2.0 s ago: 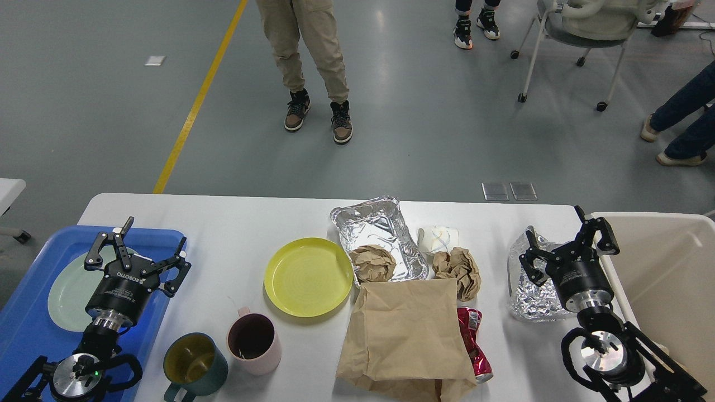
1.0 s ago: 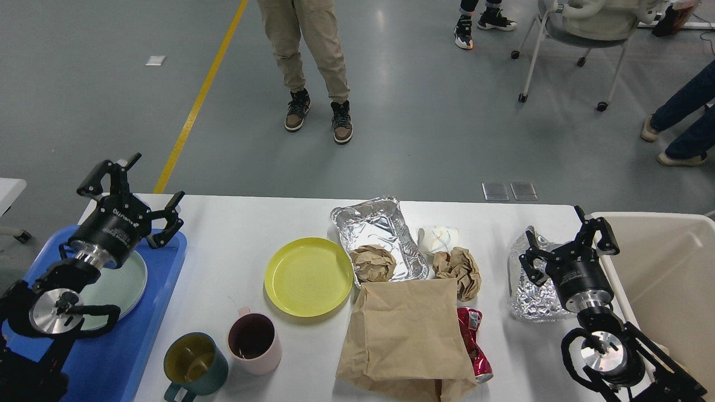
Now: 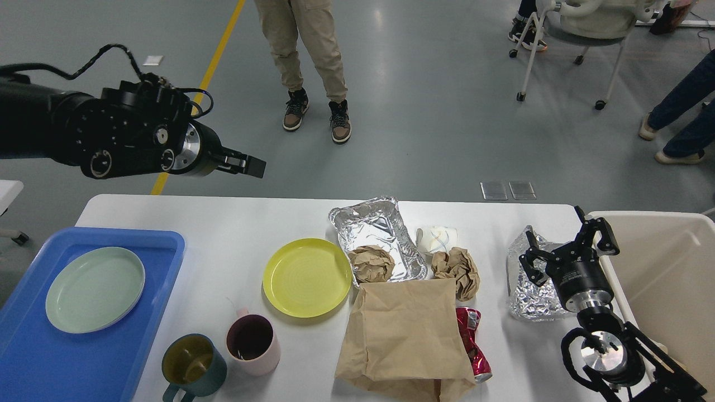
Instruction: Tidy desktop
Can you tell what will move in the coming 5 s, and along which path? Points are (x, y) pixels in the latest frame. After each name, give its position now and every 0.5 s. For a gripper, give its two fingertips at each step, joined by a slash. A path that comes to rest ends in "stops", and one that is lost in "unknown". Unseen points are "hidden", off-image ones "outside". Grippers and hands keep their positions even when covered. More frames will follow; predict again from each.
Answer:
dark teal mug: (194, 366) (194, 366) (194, 366) (194, 366) (194, 366) (194, 366) (194, 366) (194, 366) (191, 370) (153, 314) (119, 295)
robot's left gripper: (256, 164)/(210, 154) (226, 212)/(169, 192) (244, 254)/(175, 253) (247, 251)/(180, 251) (212, 311)/(153, 315) (174, 344)/(121, 353) (193, 361)/(150, 367) (179, 363)/(172, 364) (172, 371)/(172, 371) (137, 323)/(137, 323) (101, 288)/(101, 288)

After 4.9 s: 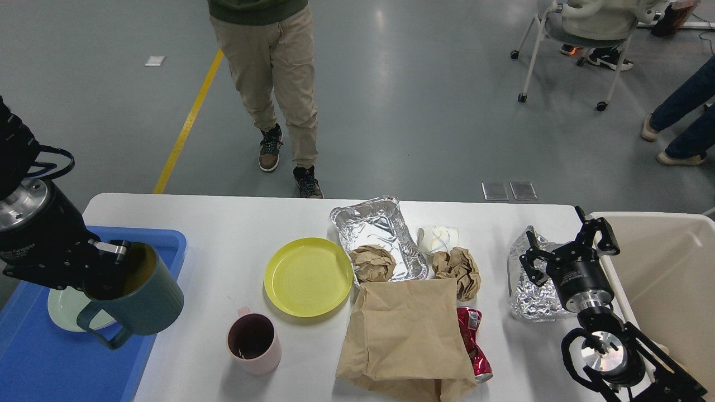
dark teal mug: (135, 293) (49, 304) (0, 326) (0, 350) (0, 357) (14, 359) stops
robot's left gripper: (108, 292)/(108, 292) (25, 278)/(25, 278) outside outside outside outside outside outside (51, 240)/outside (213, 200)/(147, 202) (230, 208)/(159, 214)

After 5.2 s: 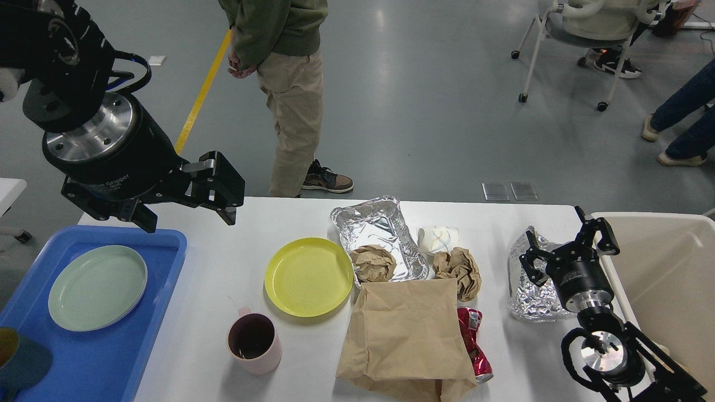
pink mug: (255, 342) (255, 342) (255, 342) (255, 342) (255, 342) (255, 343) (251, 345) (238, 336) (201, 309) (162, 283) (121, 299)
robot's left gripper: (230, 215)/(158, 220) (224, 240)/(156, 245) (215, 299)/(159, 307) (233, 329)/(184, 338) (254, 345)/(210, 353) (247, 350)/(226, 354) (233, 354)/(233, 354) (218, 348)/(218, 349) (204, 295)/(204, 295) (167, 271)/(166, 272) (98, 325)/(96, 326)

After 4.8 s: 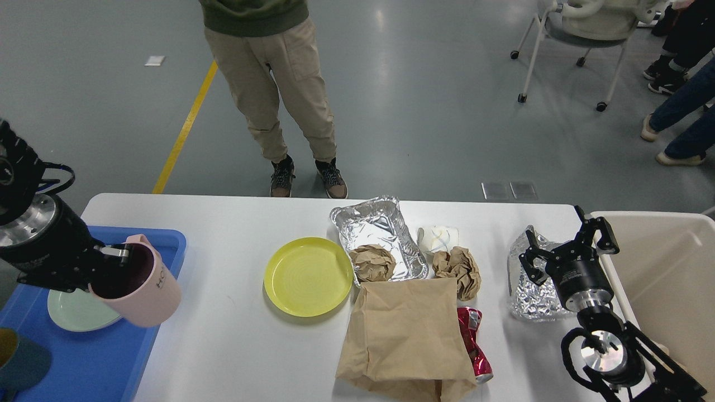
pink mug: (135, 283) (92, 332) (84, 347) (77, 359) (83, 363) stops
robot's left gripper: (111, 298)/(110, 298) (72, 340)/(70, 340) (70, 367)/(68, 367) (56, 369)/(53, 370) (72, 366)/(45, 373) (85, 353)/(37, 368) (91, 359)/(39, 376) (64, 322)/(1, 341) (180, 232)/(116, 242) (209, 234)/(140, 239) (250, 241)/(195, 245)

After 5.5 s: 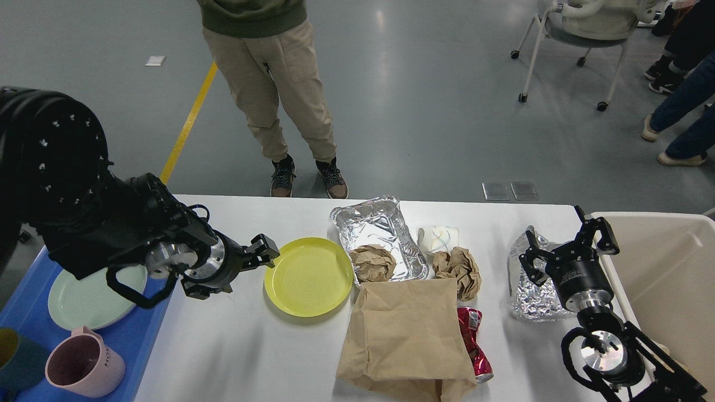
yellow plate: (308, 277) (308, 277) (308, 277) (308, 277) (308, 277) (312, 277) (310, 280) (289, 256) (271, 219) (182, 209) (80, 227)
robot's left gripper: (267, 261)/(227, 282) (287, 278)/(254, 306) (285, 278)/(256, 307) (283, 280)/(261, 304) (280, 292)/(269, 304) (277, 304)/(277, 305) (277, 309)/(277, 309) (243, 290)/(243, 290) (211, 235)/(211, 235) (163, 226)/(163, 226) (36, 260)/(36, 260)

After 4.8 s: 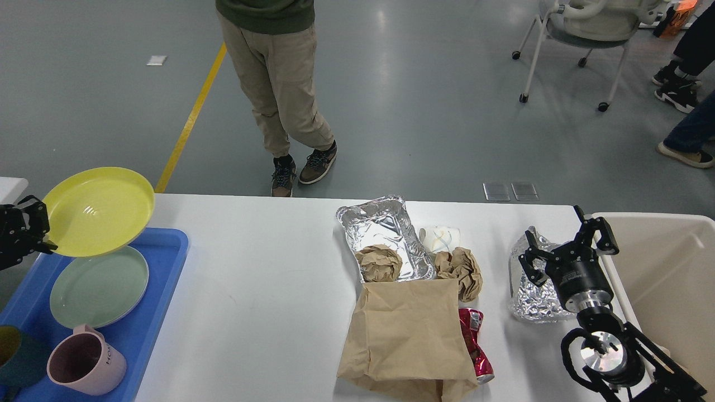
yellow plate: (97, 211) (75, 253) (92, 267) (90, 275) (93, 283) stops
robot's left gripper: (57, 246)/(57, 246) (23, 296)/(23, 296) (52, 300)/(52, 300) (41, 314)/(41, 314) (55, 298)/(28, 330) (56, 209)/(33, 251) (100, 123)/(129, 165) (112, 130)/(164, 154) (124, 163)/(177, 180) (130, 174)/(182, 187) (146, 179)/(196, 191)

